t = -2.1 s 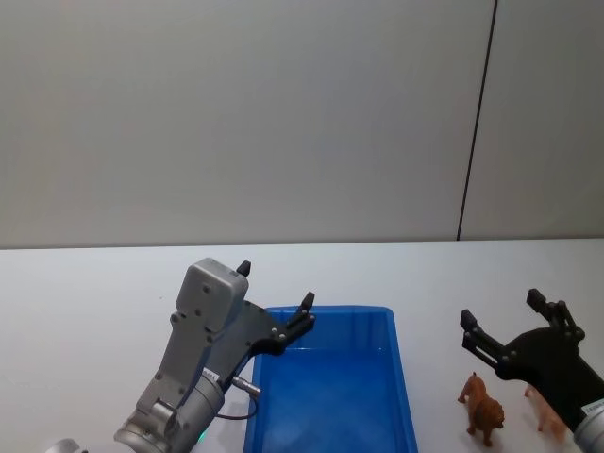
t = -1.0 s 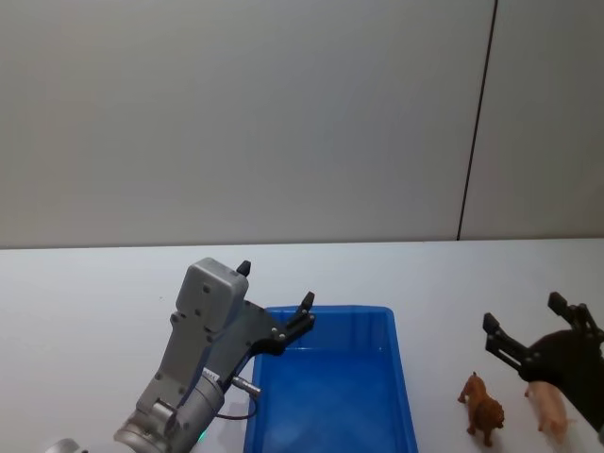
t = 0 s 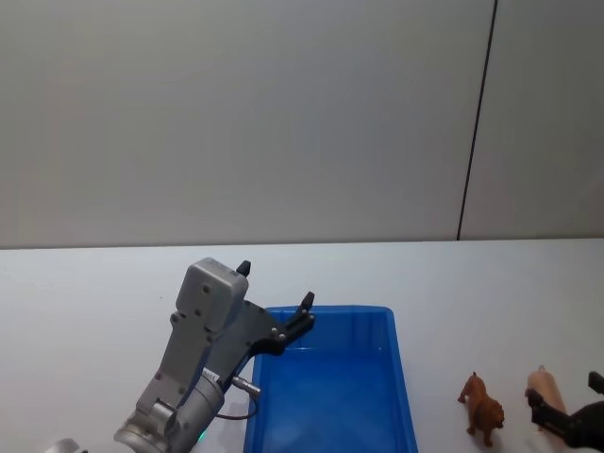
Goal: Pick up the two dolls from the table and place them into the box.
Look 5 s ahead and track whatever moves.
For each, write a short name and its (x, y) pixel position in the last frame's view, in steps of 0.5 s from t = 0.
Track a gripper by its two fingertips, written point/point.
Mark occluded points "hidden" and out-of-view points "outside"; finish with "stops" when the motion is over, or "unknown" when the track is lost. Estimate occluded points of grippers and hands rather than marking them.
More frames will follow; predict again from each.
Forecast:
pink toy pig: (546, 402) (546, 402) (549, 398) (545, 373) (494, 327) (415, 322) (323, 387) stops
right gripper: (531, 393)/(594, 376) (538, 411)/(590, 398) (542, 410)/(569, 401) (539, 384)/(564, 376) (490, 341)/(514, 330) (424, 325)/(447, 310) (372, 339)/(406, 315) (400, 344)/(449, 314) (444, 358)/(496, 333) (456, 390)/(509, 366) (463, 411)/(507, 392)

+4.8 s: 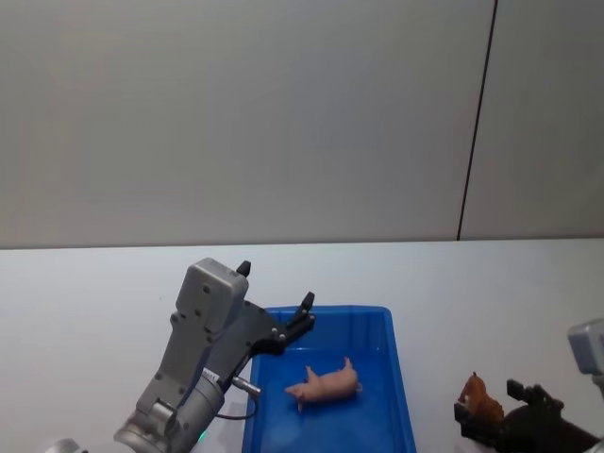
pink toy pig: (326, 386) (326, 386) (326, 386) (326, 386) (319, 382) (312, 377) stops
brown toy lion: (482, 408) (482, 406) (482, 385) (435, 341) (353, 377) (288, 434) stops
left gripper: (247, 262)/(311, 294) (247, 262)/(311, 294) (247, 262)/(311, 294) (247, 262)/(311, 294) (247, 262)/(311, 294) (247, 262)/(311, 294) (247, 263)/(310, 295) (225, 278)/(288, 311) (180, 320)/(245, 350) (151, 365)/(214, 391) (146, 385)/(205, 409)
right gripper: (459, 408)/(511, 385) (469, 416)/(502, 402) (472, 396)/(499, 383) (427, 356)/(453, 338) (381, 349)/(413, 324) (361, 364)/(407, 327) (415, 364)/(462, 330) (447, 364)/(494, 332) (456, 365)/(504, 333) stops

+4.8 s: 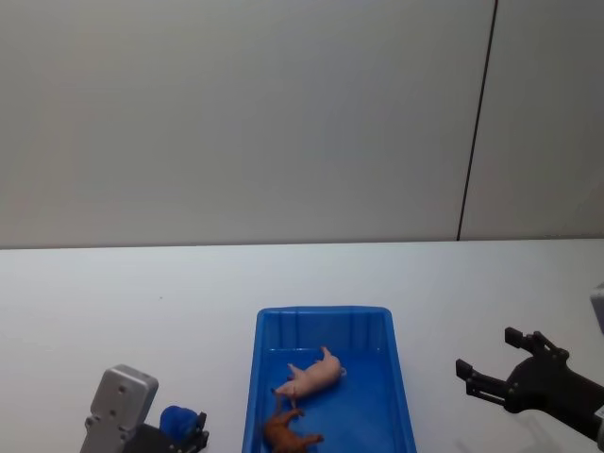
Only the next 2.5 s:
round blue toy: (180, 427) (186, 407) (191, 388) (208, 374) (274, 381) (340, 388)
left gripper: (141, 390)/(203, 414) (155, 378)/(207, 400) (169, 367)/(211, 386) (192, 351)/(228, 371) (251, 317)/(295, 351) (309, 283)/(363, 331)

